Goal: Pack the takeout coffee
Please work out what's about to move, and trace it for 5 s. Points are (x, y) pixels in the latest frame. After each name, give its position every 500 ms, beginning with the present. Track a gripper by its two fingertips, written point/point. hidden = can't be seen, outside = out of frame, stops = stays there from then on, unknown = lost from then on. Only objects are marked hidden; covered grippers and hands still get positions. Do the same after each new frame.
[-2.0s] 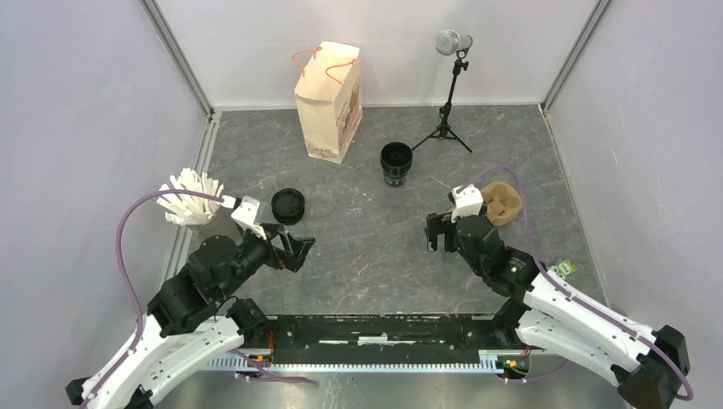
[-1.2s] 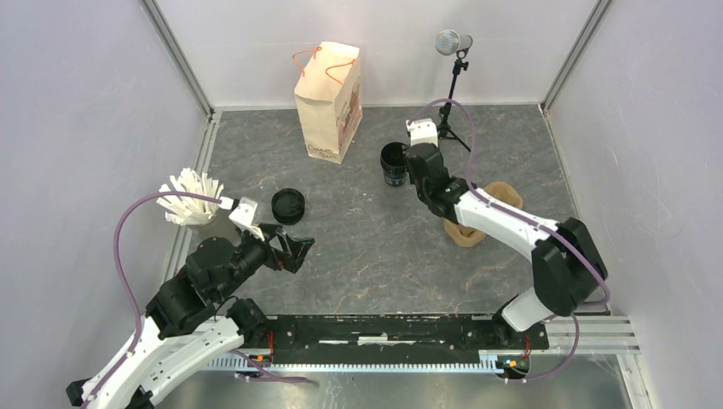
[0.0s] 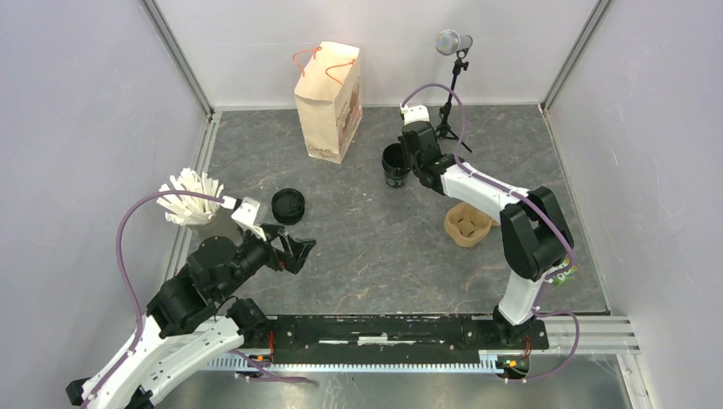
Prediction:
black coffee cup: (396, 162) (396, 162) (396, 152) (395, 188) (394, 225) (393, 252) (390, 255) (383, 255) stops
robot's left gripper: (285, 226)/(314, 238) (286, 226)/(315, 238) (286, 226)/(315, 238) (287, 226)/(317, 237) (287, 227)/(316, 238) (287, 227)/(316, 238) (289, 228)/(319, 238) (297, 211)/(327, 218) (300, 197)/(310, 198) stops
robot's right gripper: (415, 151)/(415, 150) (414, 148)/(414, 148) (415, 140)/(415, 140) (419, 129)/(419, 129) (410, 216)/(410, 216) (405, 237)/(405, 237) (403, 237)/(419, 229) (414, 247)/(440, 229) (419, 248)/(446, 230) stops

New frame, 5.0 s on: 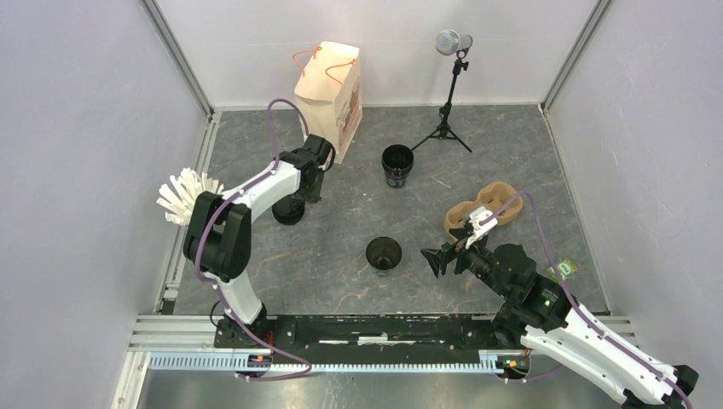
black cup lid: (288, 204) (288, 204) (288, 204) (288, 204) (288, 204) (288, 204) (288, 204) (288, 204) (289, 201) (326, 205) (360, 217)
robot's left gripper: (303, 199)/(308, 200) (304, 201)/(306, 201) (305, 201)/(305, 201) (309, 185)/(309, 185) (304, 192)/(313, 193) (301, 196)/(309, 198) (303, 199)/(307, 200) (305, 200)/(305, 200) (307, 192)/(307, 192) (336, 188)/(336, 188) (359, 217)/(359, 217)
robot's right gripper: (421, 249)/(447, 231) (422, 251)/(449, 232) (423, 250)/(450, 232) (421, 248)/(447, 229) (418, 244)/(445, 226) (420, 245)/(447, 228) (423, 246)/(450, 229) (423, 246)/(450, 229) (421, 244)/(448, 227) (408, 231)/(434, 206) (380, 251)/(398, 213)

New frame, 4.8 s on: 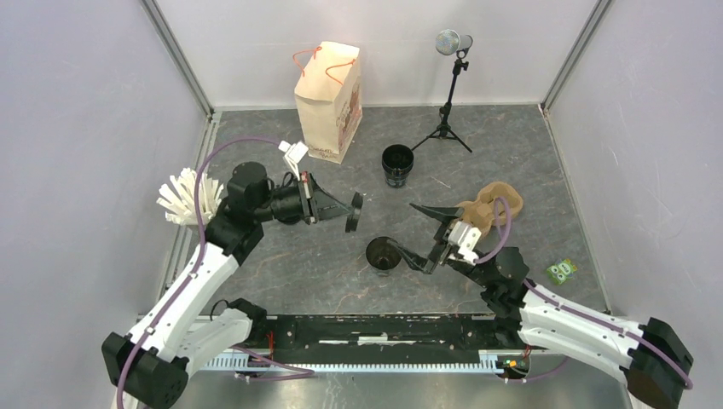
black cup lid: (355, 211) (371, 228) (373, 235) (371, 240) (369, 244) (369, 245) (374, 244) (381, 250) (384, 253) hidden hidden
robot's left gripper: (353, 210)/(353, 210) (368, 228)/(368, 228) (368, 234)/(368, 234) (367, 238)/(367, 238) (367, 241)/(367, 241) (367, 242)/(367, 242) (366, 238)/(368, 240) (329, 207)/(352, 214) (330, 238)/(351, 241) (332, 238)/(354, 241) (309, 234)/(334, 245)
robot's right gripper: (387, 241)/(408, 205) (370, 263)/(387, 224) (370, 258)/(390, 221) (365, 262)/(383, 224) (365, 264)/(381, 227) (363, 265)/(379, 228) (368, 265)/(383, 231) (367, 251)/(388, 221) (380, 259)/(401, 231) (415, 227)/(436, 215) (413, 227)/(421, 222)

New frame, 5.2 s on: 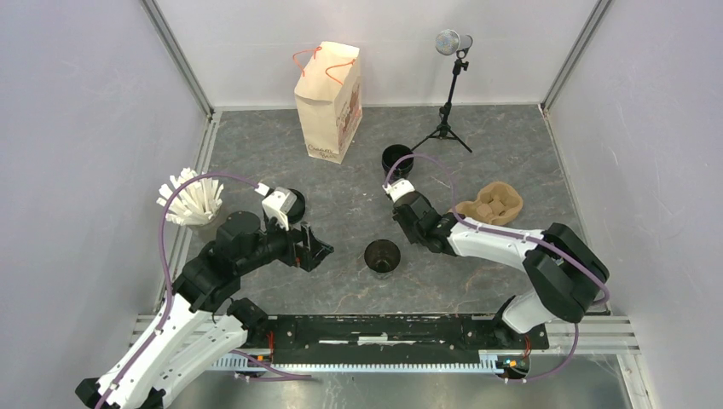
black cup lid: hidden hidden hidden (397, 217) (382, 256) (376, 261) (372, 259) (369, 257) (369, 237) (370, 224) (371, 226)
robot's left gripper: (307, 235)/(332, 247) (307, 235)/(331, 246) (305, 234)/(331, 245) (335, 221)/(348, 251) (358, 228)/(353, 266) (380, 252)/(368, 283) (379, 265)/(376, 272) (376, 250)/(376, 255) (371, 216)/(373, 217) (370, 212)/(371, 213) (375, 216)/(377, 217)
robot's right gripper: (410, 228)/(416, 225) (414, 231)/(416, 230) (414, 224)/(414, 224) (394, 228)/(394, 228) (387, 267)/(387, 267) (383, 272)/(383, 272) (383, 271)/(383, 271) (393, 253)/(405, 219) (384, 261)/(398, 220) (372, 251)/(390, 213) (368, 252)/(385, 214)

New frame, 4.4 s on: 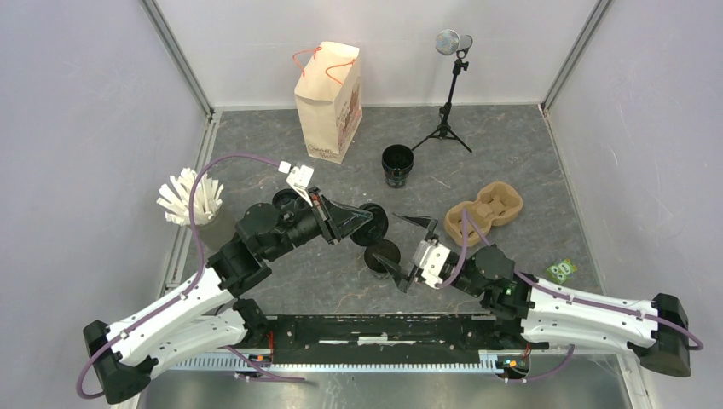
black cup lid: (369, 224) (371, 225) (372, 227) (373, 228) (373, 227) (378, 229) (381, 241) (382, 254) stops
robot's left gripper: (369, 211)/(371, 212) (375, 215)/(377, 216) (376, 217)/(377, 218) (376, 217)/(377, 218) (376, 218)/(378, 219) (363, 213)/(378, 223) (331, 208)/(354, 214) (336, 237)/(351, 239) (344, 240)/(356, 242) (349, 244)/(358, 244) (354, 248)/(363, 248)
robot's right gripper: (372, 253)/(390, 214) (368, 253)/(385, 215) (369, 250)/(386, 213) (367, 251)/(384, 213) (366, 249)/(381, 216) (373, 248)/(390, 218) (379, 257)/(397, 231) (380, 268)/(397, 242) stops

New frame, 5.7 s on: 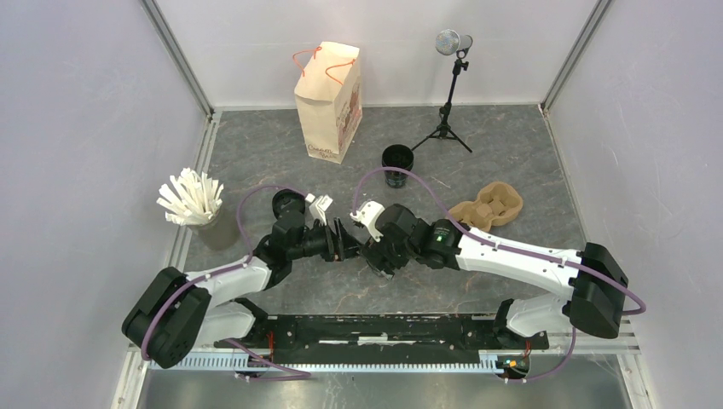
robot's left gripper: (359, 250)/(370, 250) (360, 245)/(371, 246) (360, 246)/(371, 247) (362, 241)/(372, 242) (358, 239)/(373, 241) (357, 238)/(371, 241) (363, 237)/(374, 239) (361, 245)/(375, 248) (363, 247)/(376, 250) (371, 247)/(384, 250) (373, 247)/(386, 250)
robot's right gripper: (378, 266)/(395, 241) (376, 265)/(394, 239) (377, 257)/(396, 232) (384, 242)/(402, 223) (388, 241)/(400, 227) (386, 241)/(395, 230) (387, 239)/(394, 231) (388, 242)/(395, 233) (387, 243)/(395, 234) (387, 248)/(399, 235) (391, 249)/(404, 236)

